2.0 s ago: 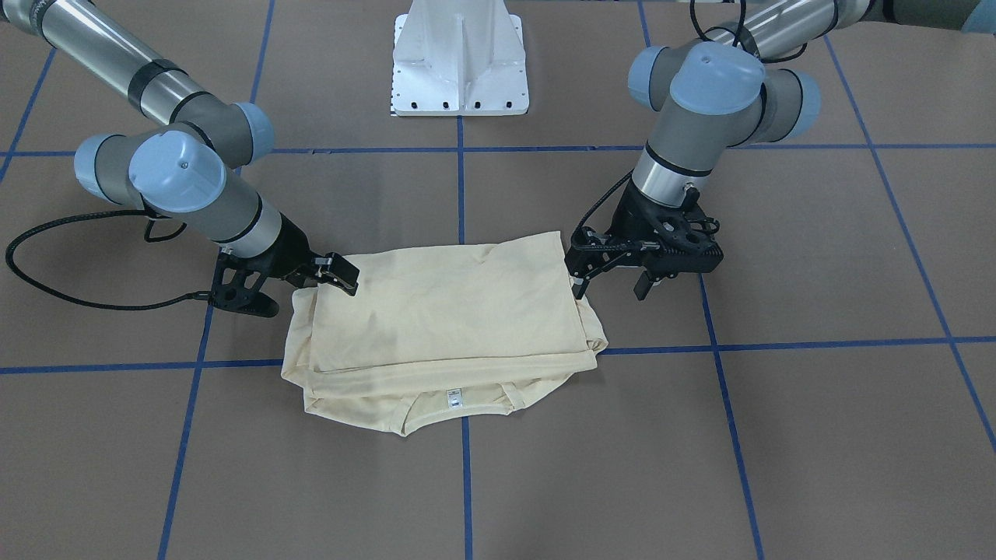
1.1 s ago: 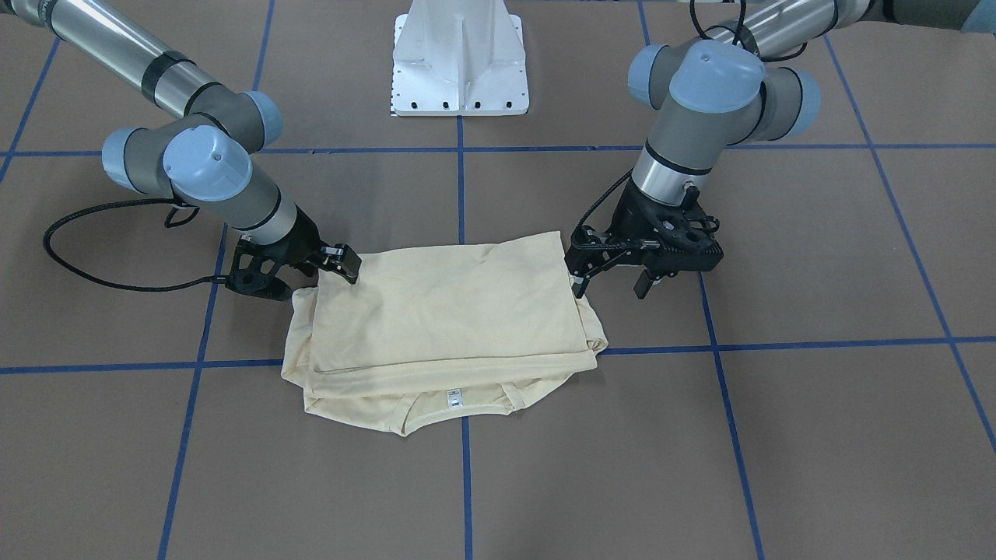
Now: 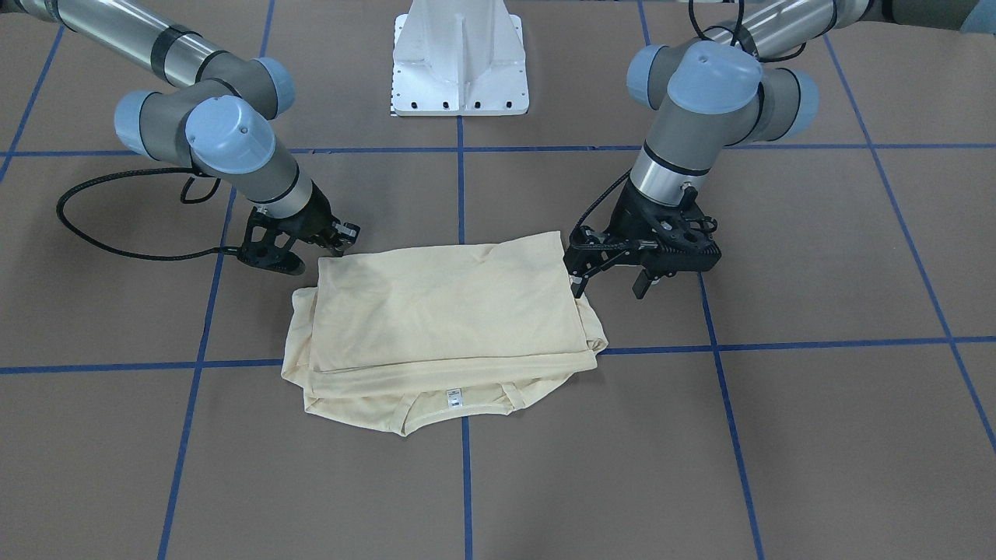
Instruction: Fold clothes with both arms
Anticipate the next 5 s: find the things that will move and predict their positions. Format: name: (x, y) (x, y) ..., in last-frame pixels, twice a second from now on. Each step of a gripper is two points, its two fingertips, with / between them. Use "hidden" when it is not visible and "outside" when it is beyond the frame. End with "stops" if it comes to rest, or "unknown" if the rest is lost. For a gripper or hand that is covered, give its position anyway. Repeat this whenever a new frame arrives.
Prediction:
cream folded T-shirt: (444, 330) (444, 330) (444, 330) (444, 330) (437, 325) (404, 296) (368, 244) (358, 224) (358, 218) stops
robot's left gripper: (633, 296)/(577, 294) (633, 295)/(576, 294) (633, 295)/(576, 293) (633, 295)/(576, 294) (633, 295)/(576, 294) (633, 295)/(576, 294) (633, 295)/(576, 293) (632, 294)/(575, 292) (596, 267)/(541, 262) (519, 199)/(471, 196) (504, 181)/(460, 180)
robot's right gripper: (341, 252)/(341, 252) (343, 259)/(326, 256) (340, 267)/(316, 262) (332, 267)/(326, 266) (328, 261)/(327, 261) (301, 211)/(300, 211) (293, 134)/(292, 134) (312, 88)/(311, 88) (334, 116)/(305, 110) (336, 154)/(286, 150) (347, 172)/(296, 171)

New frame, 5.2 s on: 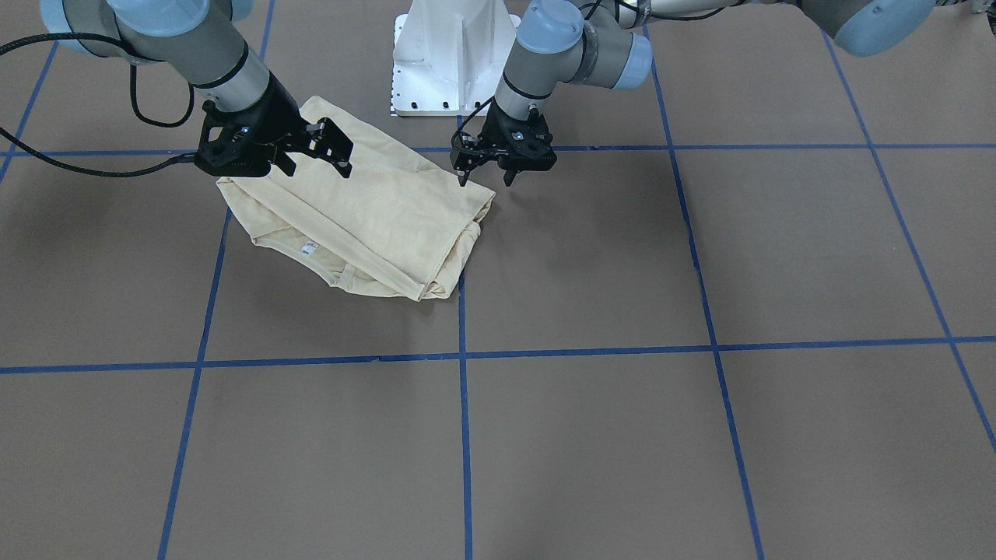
cream folded T-shirt: (358, 210) (358, 210) (358, 210) (358, 210) (358, 210) (363, 212) (368, 213) (376, 220) (400, 246) (423, 272) (438, 289)
robot's left gripper: (504, 184)/(462, 183) (500, 187)/(465, 187) (498, 191)/(467, 191) (497, 194)/(469, 194) (497, 197)/(471, 197) (488, 197)/(474, 197) (481, 200)/(480, 200) (505, 235)/(504, 235) (536, 295)/(535, 296) (530, 358)/(529, 358) (534, 400)/(532, 400)
robot's right gripper: (348, 174)/(296, 173) (347, 175)/(296, 174) (346, 177)/(295, 176) (345, 180)/(294, 178) (345, 183)/(294, 180) (344, 184)/(293, 181) (339, 190)/(288, 186) (336, 192)/(285, 188) (334, 196)/(282, 192) stops

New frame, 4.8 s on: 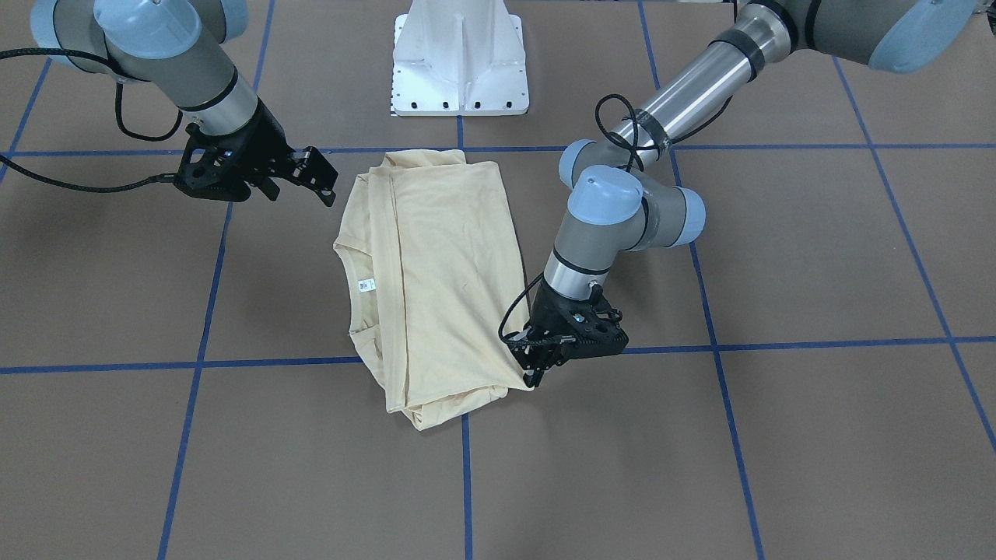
cream folded T-shirt: (436, 286) (441, 293) (447, 300) stops
robot's left gripper: (530, 384)/(528, 384) (536, 406)/(533, 406) (563, 388)/(515, 388) (608, 321)/(555, 315) (615, 282)/(560, 275) stops
robot's right gripper: (331, 202)/(279, 197) (333, 202)/(281, 198) (354, 208)/(299, 211) (380, 211)/(326, 221) (405, 195)/(356, 205) (416, 183)/(374, 195) (415, 181)/(381, 194) (414, 178)/(385, 191) (404, 186)/(395, 190) (400, 189)/(399, 189) (394, 191)/(392, 191)

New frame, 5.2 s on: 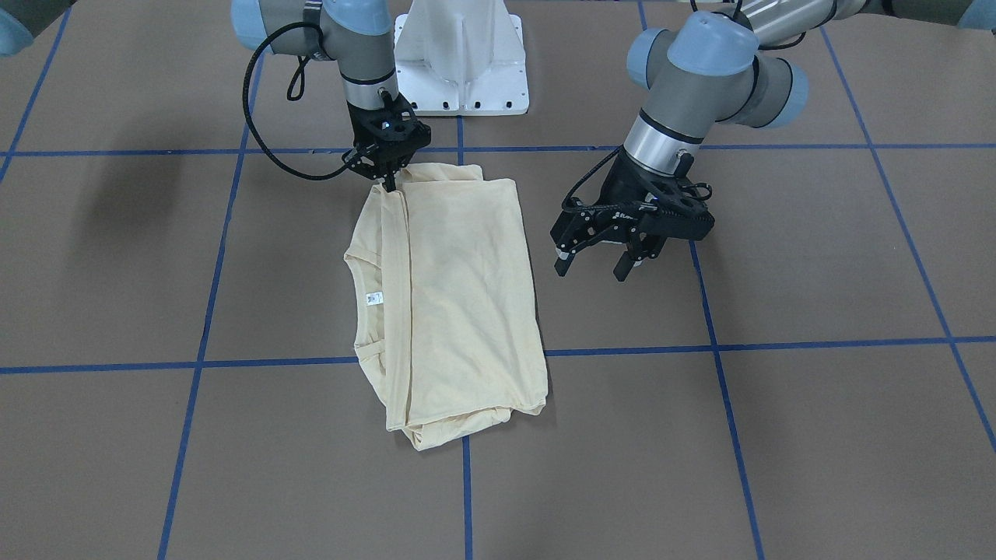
robot's right gripper: (391, 190)/(390, 190) (383, 187)/(382, 187) (382, 181)/(381, 181) (372, 184)/(371, 184) (373, 185)/(358, 189) (385, 181)/(336, 193) (398, 196)/(348, 209) (396, 202)/(347, 214) (395, 202)/(346, 214) (389, 207)/(340, 218) (369, 219)/(319, 229)

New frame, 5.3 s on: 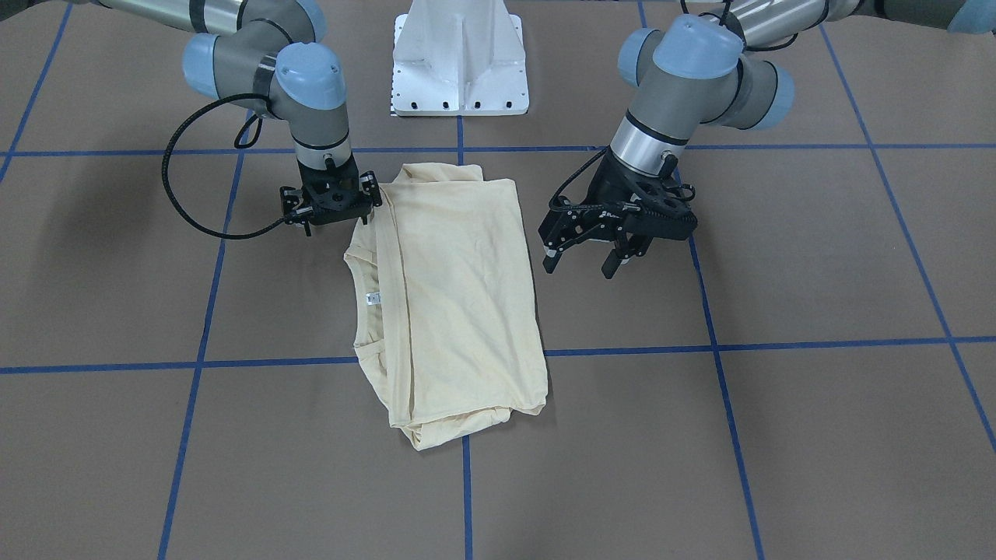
cream folded T-shirt: (450, 303) (450, 303) (450, 303) (450, 303) (450, 303) (447, 303) (443, 306) (441, 307) (439, 308) (431, 310) (426, 311)
robot's right gripper: (363, 222)/(312, 233) (388, 213)/(339, 227) (404, 204)/(357, 220) (400, 206)/(352, 221) (393, 211)/(345, 226) (381, 218)/(332, 232) (369, 225)/(319, 238) (364, 230)/(313, 243) (351, 239)/(301, 251) (322, 254)/(269, 267) (299, 268)/(243, 284)

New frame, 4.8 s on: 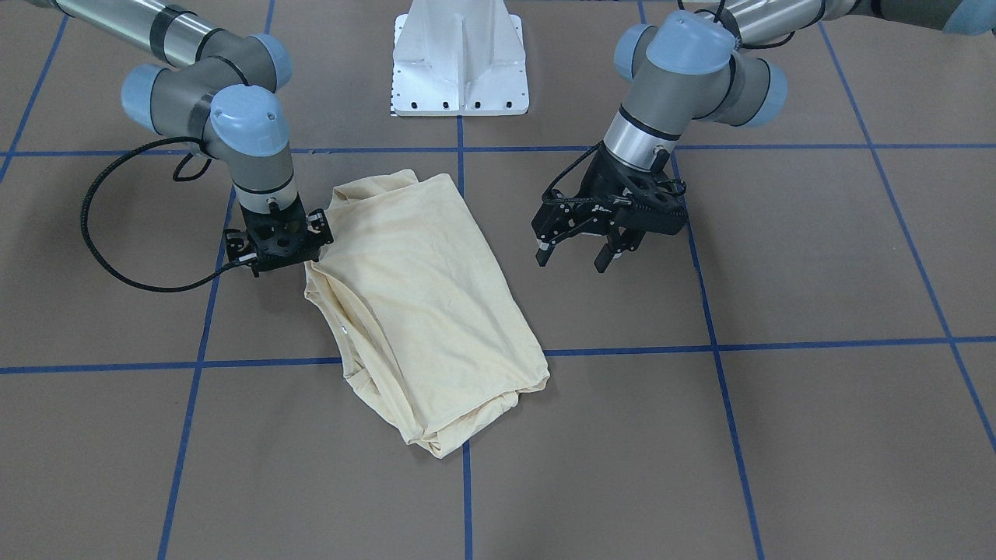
robot's left gripper: (595, 270)/(541, 263) (592, 264)/(538, 256) (593, 262)/(538, 253) (591, 261)/(537, 252) (591, 260)/(536, 250) (589, 256)/(534, 246) (586, 252)/(530, 240) (585, 251)/(530, 239) (584, 251)/(529, 239) (584, 250)/(529, 238) (555, 225)/(504, 215)
robot's right gripper: (313, 261)/(258, 275) (289, 277)/(232, 295) (346, 305)/(290, 327) (381, 345)/(327, 370) (381, 350)/(327, 375) (383, 350)/(331, 375) (380, 353)/(327, 377) (372, 361)/(317, 385) (358, 369)/(302, 394) (343, 382)/(285, 407) (348, 366)/(290, 392)

